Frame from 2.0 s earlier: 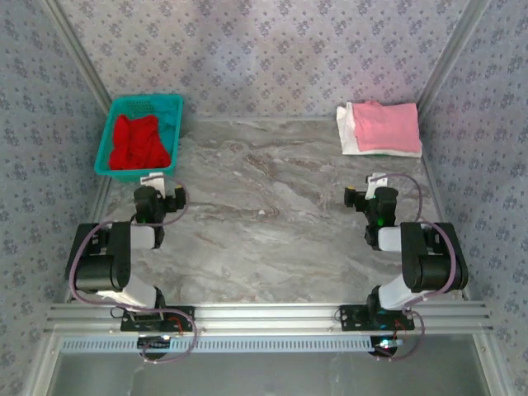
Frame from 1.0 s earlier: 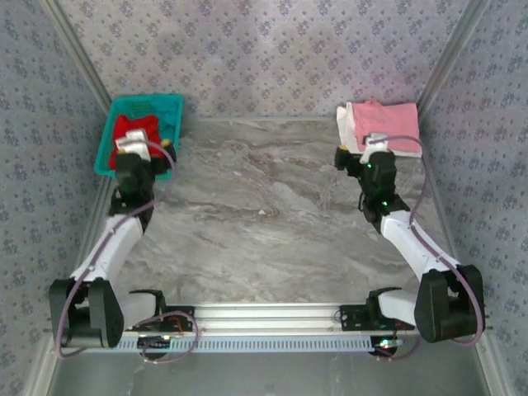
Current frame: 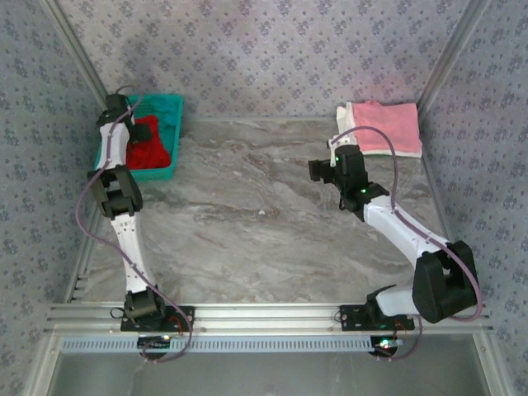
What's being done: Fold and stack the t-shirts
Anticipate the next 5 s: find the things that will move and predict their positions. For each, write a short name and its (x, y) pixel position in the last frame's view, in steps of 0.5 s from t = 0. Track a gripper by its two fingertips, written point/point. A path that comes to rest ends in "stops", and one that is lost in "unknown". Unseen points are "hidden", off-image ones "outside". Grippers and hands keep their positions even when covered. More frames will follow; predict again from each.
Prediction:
red t-shirt: (138, 144) (139, 143) (137, 76) (224, 116) (251, 177) (256, 190) (256, 190) (256, 190) (250, 189) (246, 179) (250, 177)
robot's left gripper: (126, 142)/(145, 137) (134, 131)/(134, 131) (125, 54)/(125, 54) (210, 84)/(214, 84) (204, 154)/(222, 152) (222, 192)/(238, 192) (233, 187)/(233, 187) (221, 176)/(221, 176) (207, 170)/(207, 170) (185, 151)/(185, 151) (154, 132)/(154, 132)
robot's right gripper: (316, 161)/(346, 157) (314, 158)/(344, 153) (312, 157)/(342, 152) (330, 152)/(361, 153) (304, 167)/(330, 163) (267, 169)/(284, 166) (265, 177)/(278, 176) (242, 183)/(255, 182) (247, 185)/(247, 185) (281, 151)/(282, 151) (347, 127)/(348, 127)

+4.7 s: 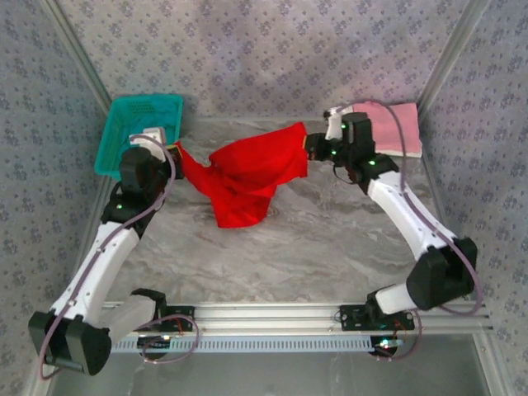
red t-shirt: (246, 173) (252, 179) (259, 185) (267, 191) (268, 196) (252, 201) (252, 193) (265, 175) (266, 178) (266, 180) (268, 183)
robot's left gripper: (174, 147)/(174, 147) (141, 131)/(141, 131) (113, 140)/(113, 140) (140, 166)/(140, 166) (132, 143)/(132, 143) (54, 124)/(54, 124) (145, 58)/(145, 58) (156, 133)/(171, 131) (201, 182)/(210, 181) (213, 213)/(221, 212) (243, 247)/(249, 246)
robot's right gripper: (306, 140)/(306, 140) (370, 130)/(370, 130) (416, 145)/(417, 145) (411, 166)/(412, 167) (409, 154)/(410, 154) (418, 168)/(419, 168) (403, 110)/(403, 110) (330, 83)/(349, 87) (305, 162)/(318, 163) (305, 207)/(315, 209) (314, 193)/(323, 198)

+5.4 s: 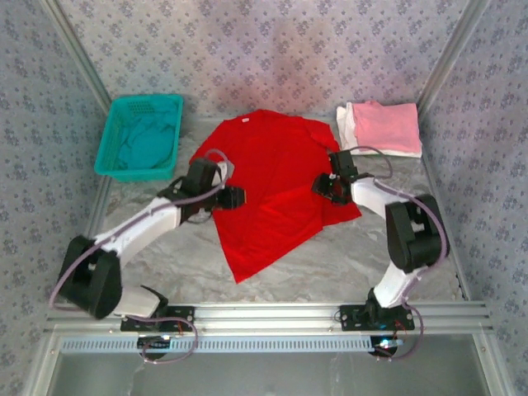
red t-shirt: (270, 186) (270, 186) (275, 197) (284, 217) stops
robot's left gripper: (236, 198)/(244, 197) (235, 159)/(240, 158) (225, 187)/(230, 186) (241, 240)/(246, 239) (242, 165)/(247, 165) (231, 178)/(236, 177) (210, 202)/(216, 200) (230, 150)/(242, 150) (237, 158)/(251, 162) (241, 156)/(252, 160) (245, 155)/(247, 156)
robot's right gripper: (316, 188)/(327, 192) (308, 203)/(317, 207) (309, 212)/(317, 216) (354, 217)/(361, 224) (349, 185)/(359, 191) (351, 208)/(360, 215) (346, 182)/(354, 189) (346, 183)/(355, 190) (335, 168)/(349, 173) (340, 183)/(355, 187) (331, 192)/(347, 195)

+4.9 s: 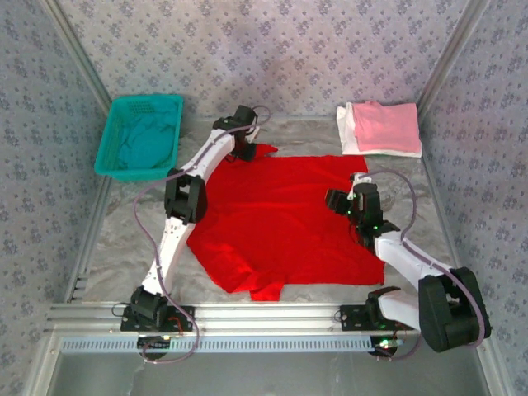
robot's left gripper: (245, 157)/(248, 157) (238, 143)/(239, 143) (195, 123)/(209, 124) (237, 139)/(250, 144) (226, 141)/(238, 146) (231, 147)/(241, 151) (234, 148)/(237, 149) (229, 145)/(234, 147) (230, 140)/(230, 140) (199, 109)/(218, 109) (185, 107)/(212, 105)
robot's right gripper: (331, 192)/(347, 195) (330, 192)/(346, 195) (329, 194)/(346, 197) (327, 187)/(343, 191) (317, 190)/(333, 193) (317, 191)/(332, 194) (315, 194)/(330, 197) (314, 195)/(329, 198) (313, 196)/(328, 199) (312, 197)/(327, 200) (323, 186)/(338, 190)

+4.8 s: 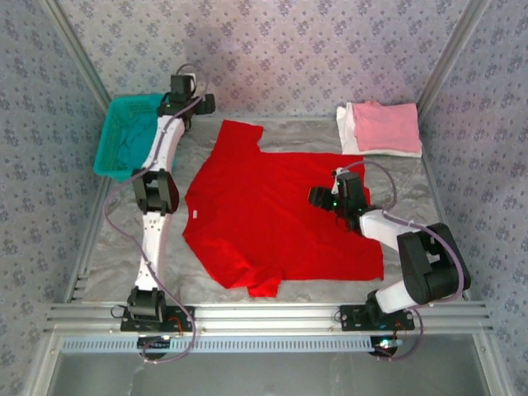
red t-shirt: (281, 214) (281, 214) (281, 214) (276, 205) (276, 199) (276, 195) (276, 195) (276, 195) stops
robot's left gripper: (183, 103)/(208, 101) (212, 155)/(226, 155) (218, 197)/(218, 197) (210, 182)/(210, 182) (204, 174)/(206, 173) (228, 216)/(241, 217) (235, 246)/(245, 248) (228, 245)/(228, 245) (204, 254)/(204, 254) (190, 256)/(202, 252) (227, 243)/(242, 245)
robot's right gripper: (313, 193)/(329, 196) (333, 185)/(339, 187) (347, 191)/(348, 191) (341, 182)/(342, 182) (344, 172)/(344, 172) (320, 191)/(330, 193) (307, 204)/(319, 202) (312, 199)/(327, 197) (319, 197)/(335, 198) stops

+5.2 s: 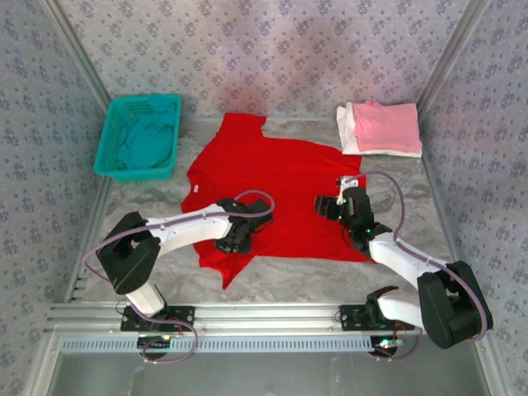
red t-shirt: (272, 197) (272, 197) (272, 198) (272, 199) (272, 200) (271, 200) (271, 200) (271, 200) (271, 200) (270, 201) (262, 202)
robot's left gripper: (225, 245)/(238, 247) (225, 250)/(226, 250) (200, 260)/(200, 260) (195, 271)/(195, 271) (200, 260)/(200, 260) (213, 261)/(213, 261) (229, 254)/(236, 256) (191, 216)/(205, 216) (205, 193)/(210, 192) (209, 188)/(209, 188) (194, 193)/(194, 193)
robot's right gripper: (320, 197)/(336, 198) (320, 198)/(337, 200) (320, 199)/(337, 201) (321, 200)/(338, 202) (322, 200)/(339, 202) (322, 200)/(339, 202) (322, 200)/(340, 202) (324, 201)/(341, 204) (335, 184)/(335, 184) (342, 179)/(343, 179) (318, 173)/(318, 173)

